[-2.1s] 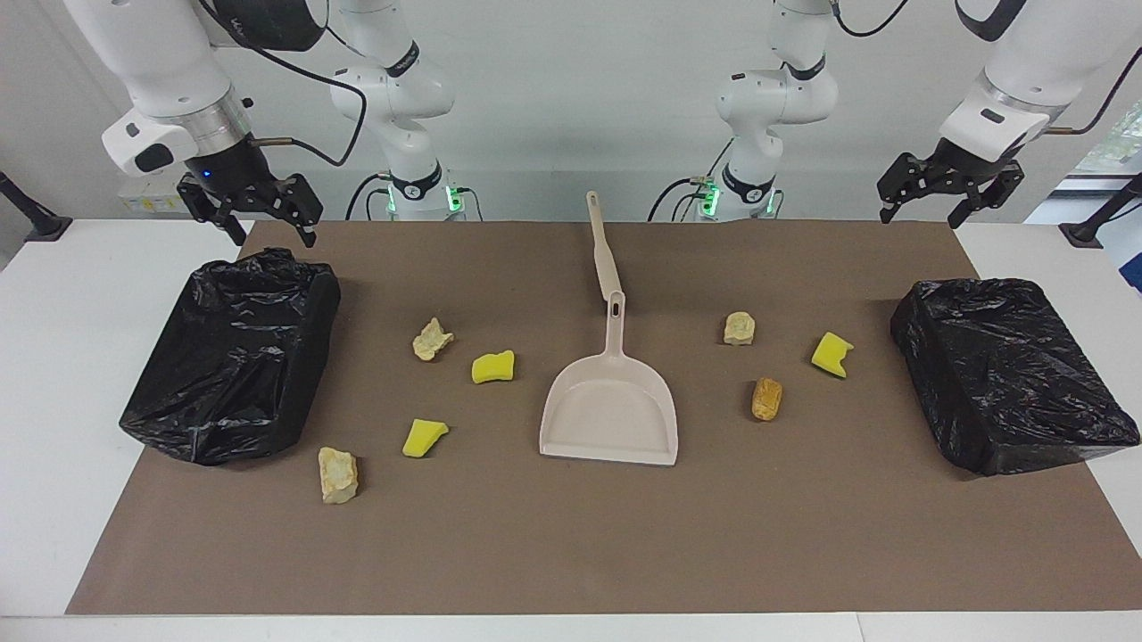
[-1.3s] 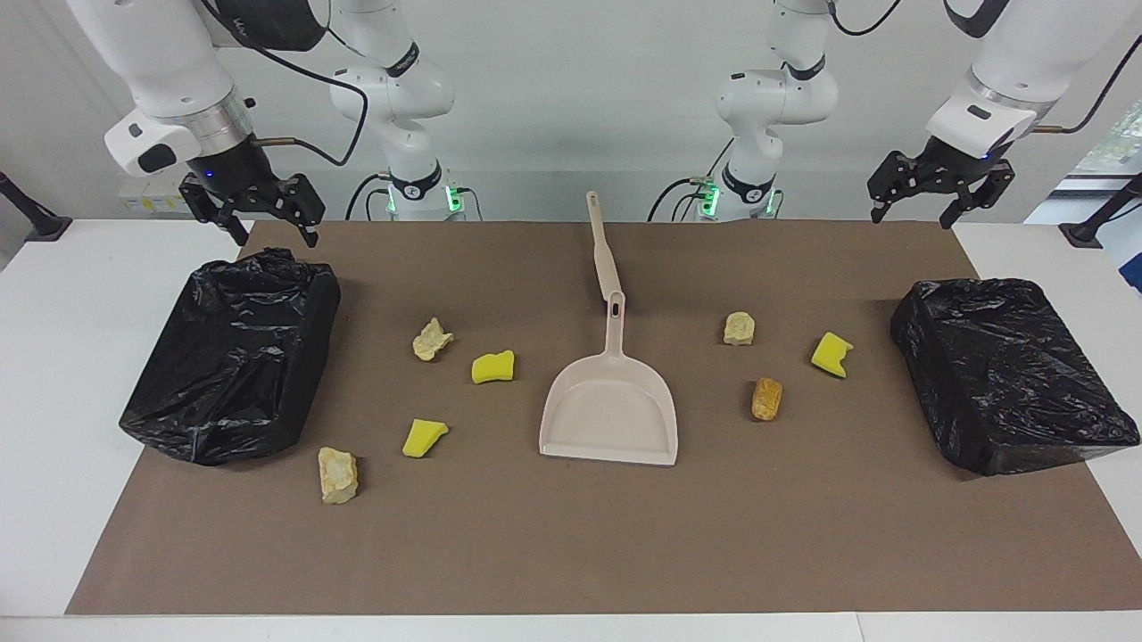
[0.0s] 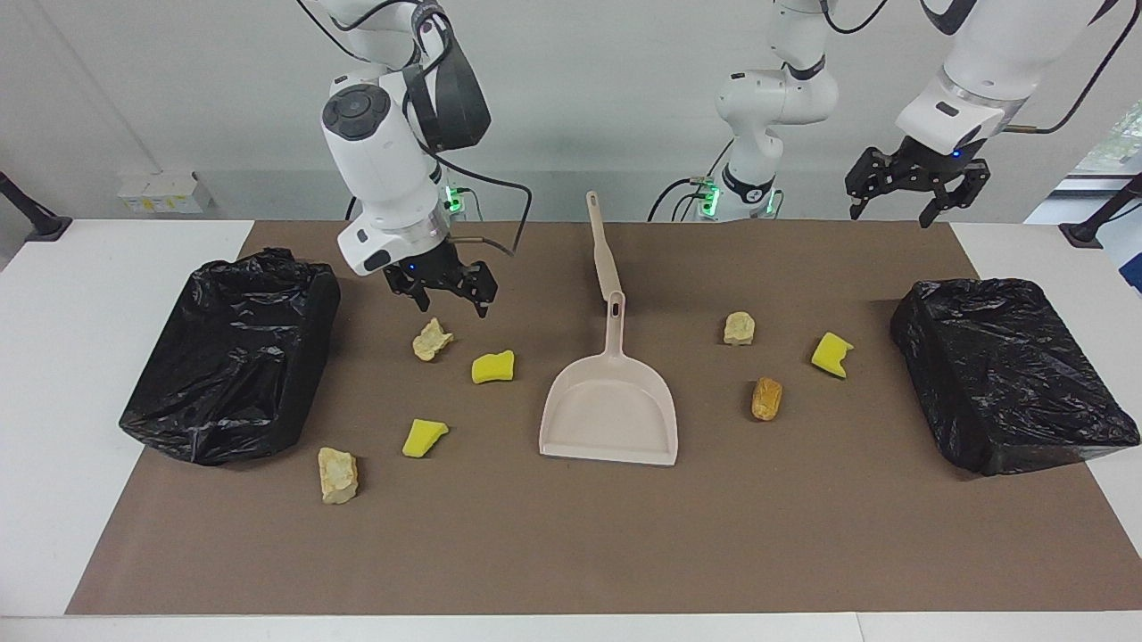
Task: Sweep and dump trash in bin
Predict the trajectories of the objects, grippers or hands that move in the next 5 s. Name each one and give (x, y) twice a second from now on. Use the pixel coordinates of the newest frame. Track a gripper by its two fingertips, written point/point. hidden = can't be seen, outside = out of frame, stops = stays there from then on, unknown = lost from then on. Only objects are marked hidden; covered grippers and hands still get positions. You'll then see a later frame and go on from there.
beige hand brush with black bristles: (605, 255) (605, 255) (605, 255) (605, 255) (605, 255) (602, 258) (635, 269) (706, 281) (801, 327) (855, 359) (880, 362)
robot's left gripper: (859, 215)/(923, 221) (761, 202)/(819, 211) (646, 179)/(695, 187) (589, 193)/(632, 198) (572, 208)/(611, 210) (585, 218)/(602, 218) (603, 217)/(615, 217) (689, 222)/(702, 222) (782, 264)/(796, 265) (843, 298)/(858, 299) (866, 300)/(881, 301)
robot's right gripper: (427, 308)/(481, 313) (490, 320)/(540, 327) (486, 325)/(536, 332) (476, 328)/(527, 336) (473, 329)/(524, 337) (473, 329)/(524, 337) (477, 329)/(528, 336) (526, 329)/(576, 332) (567, 320)/(615, 327) (592, 315)/(634, 322) (599, 323)/(621, 326)

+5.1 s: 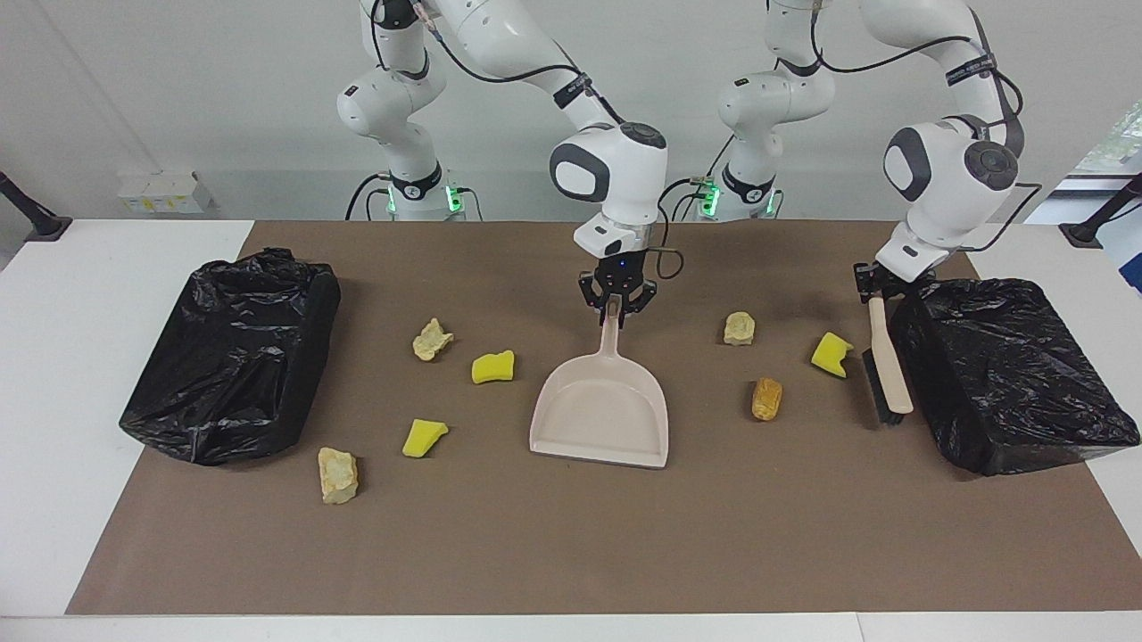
beige dustpan: (601, 403) (580, 419) (541, 427) (533, 417) (542, 397) (534, 368) (538, 340) (565, 338) (594, 351) (601, 347) (605, 341)
beige hand brush with black bristles: (885, 362) (866, 355) (828, 350) (793, 354) (800, 380) (792, 401) (780, 374) (770, 338) (786, 325) (794, 321) (759, 328)
small bread chunk: (739, 328) (739, 328) (736, 328) (731, 327) (728, 326) (728, 326) (719, 323) (699, 317) stops
yellow sponge piece: (831, 353) (830, 352) (797, 349) (756, 346) (753, 346) (753, 346) (745, 339) (729, 325) (726, 325) (726, 325) (713, 324)
golden-brown bread piece: (765, 398) (765, 398) (764, 398) (762, 397) (760, 396) (751, 395) (734, 385) (718, 370) stops
robot's left gripper: (866, 300)/(880, 301) (851, 296)/(864, 297) (827, 290)/(840, 292) (779, 283)/(793, 285) (796, 323)/(811, 327) (818, 358)/(832, 365) (809, 319)/(821, 326) (791, 286)/(804, 293) (809, 259)/(822, 265) (790, 260)/(803, 259) (733, 278)/(746, 275)
robot's right gripper: (603, 324)/(619, 327) (583, 335)/(600, 337) (503, 335)/(522, 334) (474, 342)/(489, 334) (466, 347)/(474, 334) (460, 350)/(462, 335) (459, 333)/(457, 318) (495, 322)/(494, 308) (523, 336)/(524, 323) (531, 329)/(531, 317) (533, 328)/(532, 315)

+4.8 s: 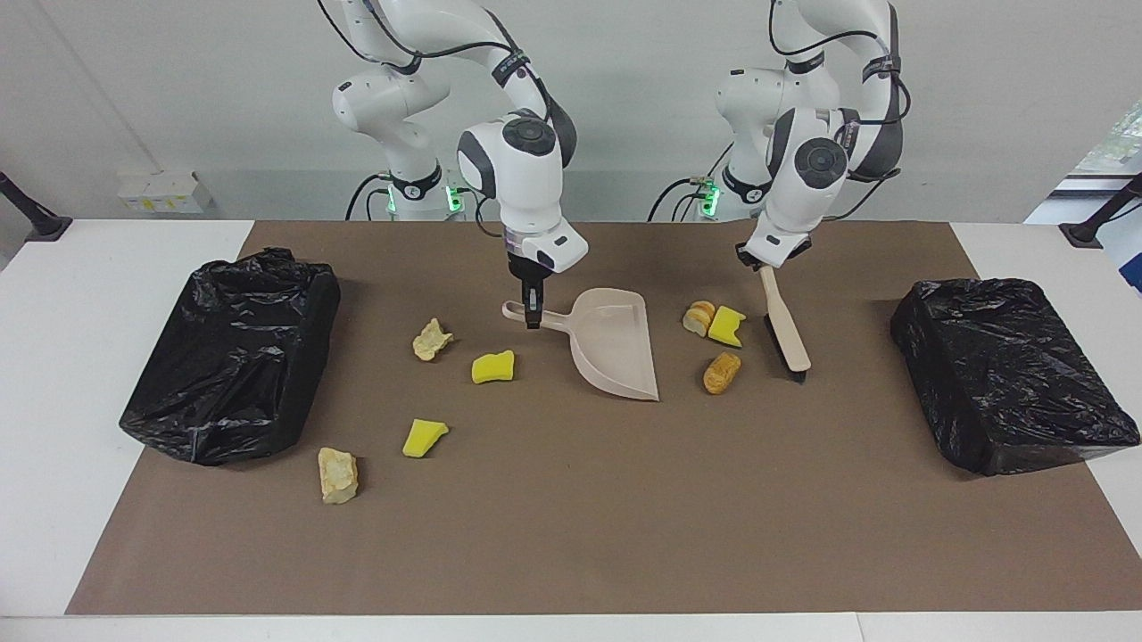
beige dustpan: (605, 341) (605, 341) (602, 338) (598, 337) (591, 337) (589, 336) (587, 335) (587, 335) (587, 335) (584, 336) (573, 338)
beige hand brush with black bristles: (783, 325) (720, 335) (653, 314) (629, 295) (652, 273) (683, 263) (690, 271) (672, 299) (640, 319) (620, 309) (658, 298)
small bread chunk: (699, 317) (680, 307) (668, 293) (666, 291) (666, 291) (666, 291) (666, 292) (653, 312) (622, 342) (591, 346) (582, 347)
yellow sponge piece: (726, 325) (691, 323) (645, 307) (620, 312) (610, 312) (608, 312) (607, 312) (607, 312) (598, 312) (581, 312) (585, 312)
golden-brown bread piece: (721, 373) (704, 374) (656, 373) (640, 370) (632, 369) (630, 368) (628, 367) (628, 367) (618, 366) (594, 362) (583, 363)
robot's left gripper: (757, 268)/(769, 266) (692, 285)/(704, 283) (629, 258)/(641, 258) (600, 245)/(612, 245) (638, 211)/(650, 209) (654, 205)/(664, 200) (637, 237)/(645, 230) (619, 275)/(627, 267) (588, 273)/(599, 269) (582, 258)/(594, 256) (643, 241)/(657, 239)
robot's right gripper: (533, 328)/(533, 315) (532, 327)/(532, 315) (531, 326)/(530, 314) (530, 326)/(530, 314) (513, 333)/(513, 321) (512, 331)/(512, 319) (513, 331)/(513, 318) (513, 330)/(513, 317) (513, 330)/(513, 317) (512, 329)/(512, 317) (502, 332)/(502, 319)

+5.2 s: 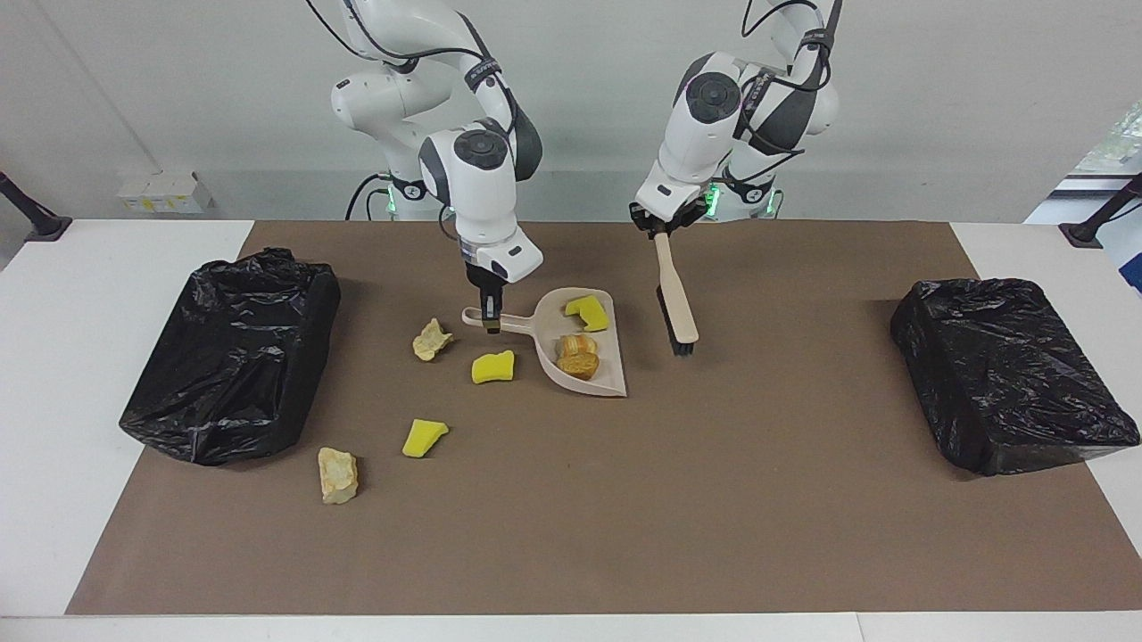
beige dustpan: (569, 339) (552, 315) (463, 295) (348, 284) (236, 283) (177, 298) (175, 296) (199, 305) (277, 334) (372, 365) (452, 385)
beige hand brush with black bristles: (673, 294) (663, 283) (620, 260) (606, 251) stops
small bread chunk: (578, 348) (563, 324) (475, 305) (360, 294) (252, 293) (224, 313) (258, 324) (278, 328) hidden (278, 328) (278, 328)
yellow sponge piece: (587, 312) (574, 289) (492, 266) (382, 255) (280, 258) (249, 282) (265, 297) (257, 305) hidden (255, 305) (255, 305)
golden-brown bread piece: (578, 364) (561, 340) (469, 324) (349, 313) (238, 312) (215, 338) (257, 363) (269, 378) hidden (269, 378) (269, 378)
robot's left gripper: (651, 237)/(664, 236) (646, 227)/(659, 227) (604, 209)/(616, 208) (590, 201)/(602, 201) (596, 207)/(608, 206) (592, 217)/(632, 216) (664, 234)/(712, 236) (748, 223)/(803, 230) (808, 222)/(869, 227) (822, 231)/(885, 237) (822, 229)/(885, 235)
robot's right gripper: (494, 332)/(495, 320) (472, 309)/(473, 296) (377, 292)/(381, 278) (246, 279)/(252, 266) (108, 256)/(117, 243) (51, 255)/(64, 242) (50, 249)/(59, 233) (74, 251)/(88, 237) (169, 273)/(186, 260) (296, 287)/(315, 277) (398, 293)/(417, 287)

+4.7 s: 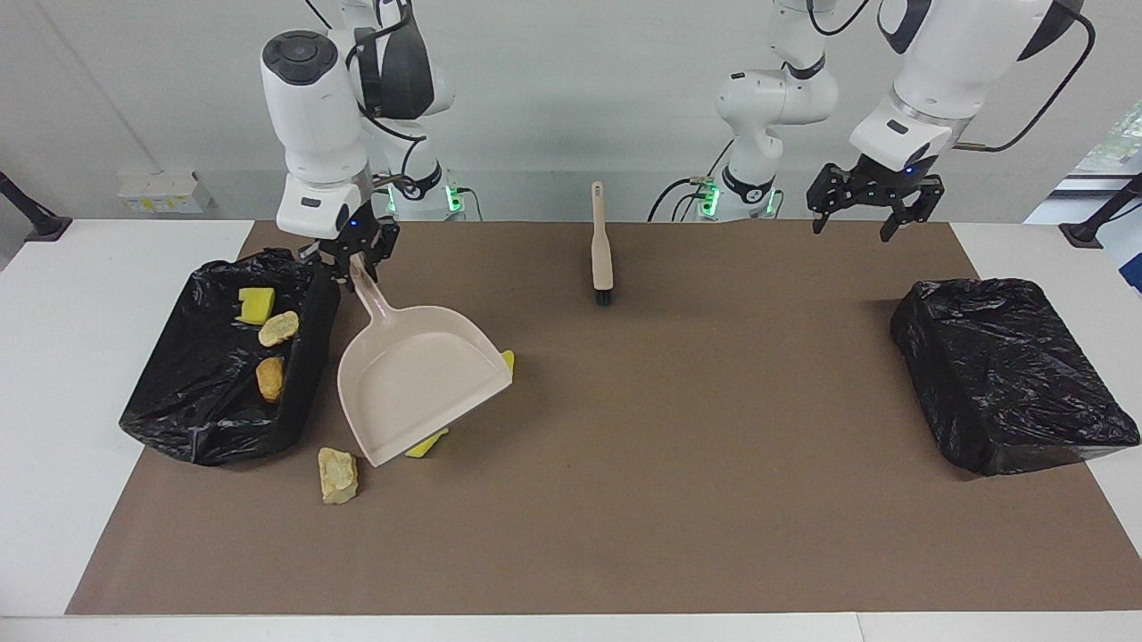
beige dustpan: (414, 373) (486, 395) (552, 403) (596, 406) (632, 408) stops
beige hand brush with black bristles: (601, 251) (601, 251) (601, 251) (601, 251) (601, 251) (601, 251) (601, 251) (601, 251) (601, 251) (584, 250) (502, 245)
robot's left gripper: (821, 229)/(883, 236) (823, 228)/(886, 234) (825, 225)/(888, 231) (827, 225)/(889, 231) (827, 225)/(890, 231) (827, 225)/(890, 231) (827, 225)/(889, 231) (760, 255)/(820, 266) (643, 284)/(694, 296) (608, 307)/(655, 317) (604, 309)/(649, 319)
robot's right gripper: (351, 288)/(370, 281) (446, 304)/(464, 300) (529, 316)/(547, 315) (600, 321)/(616, 321) (614, 332)/(631, 331) (596, 299)/(643, 300) (587, 241)/(631, 243) (575, 219)/(614, 221) (589, 218)/(605, 218) (579, 211)/(590, 212) (501, 199)/(513, 201)

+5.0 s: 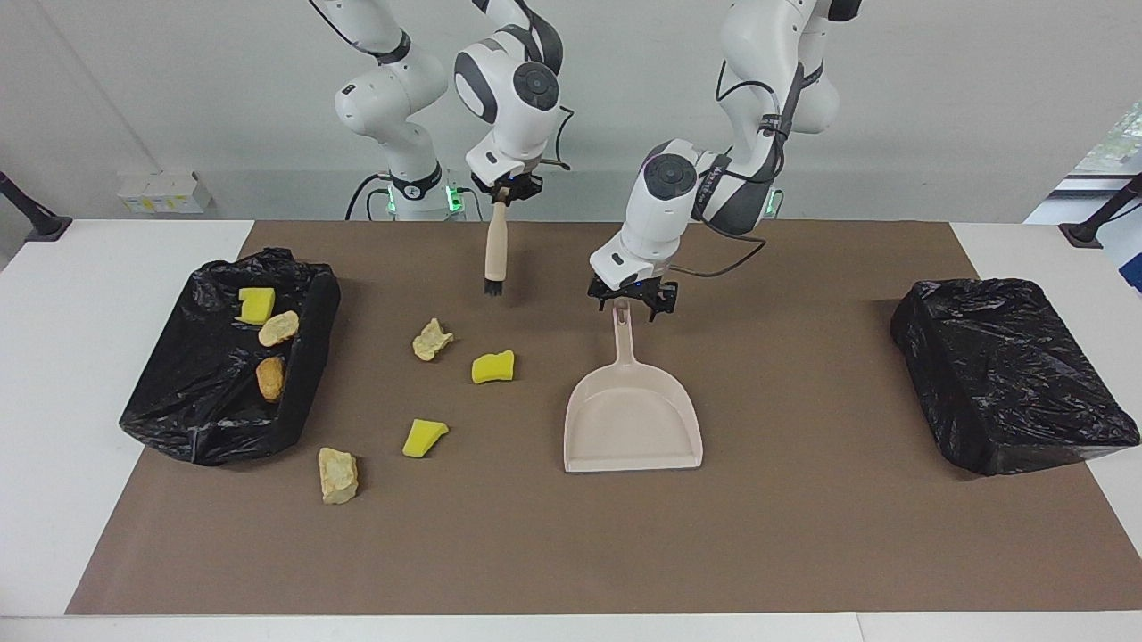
beige dustpan: (632, 408) (632, 408) (618, 413) (626, 415) (623, 378) (620, 367) (618, 361) stops
beige hand brush with black bristles: (496, 244) (431, 286) (375, 334) (331, 403) (330, 451) (352, 434) (377, 408) (374, 405) (384, 424) (438, 403) (495, 375)
large bread chunk: (337, 474) (337, 474) (337, 474) (337, 474) (337, 474) (358, 467) (381, 458) (398, 450) (408, 443) (451, 423) (506, 398)
yellow sponge piece: (425, 437) (425, 437) (425, 437) (425, 437) (425, 437) (439, 426) (456, 414) (468, 405) (468, 405) (484, 400) (532, 382)
yellow sponge piece: (493, 366) (493, 366) (493, 366) (493, 366) (493, 366) (493, 366) (493, 366) (493, 366) (493, 366) (493, 366) (526, 348)
robot's left gripper: (603, 309)/(649, 319) (599, 324)/(645, 334) (621, 339)/(639, 343) (653, 343)/(669, 349) (679, 320)/(690, 330) (691, 314)/(699, 326) (685, 322)/(692, 334) stops
robot's right gripper: (496, 201)/(508, 203) (427, 237)/(440, 239) (374, 281)/(388, 283) (315, 345)/(331, 346) (309, 397)/(324, 398) (370, 375)/(384, 375) (425, 335)/(439, 334) (351, 346)/(366, 346) (359, 372)/(373, 370) (430, 346)/(444, 346) (497, 323)/(510, 324)

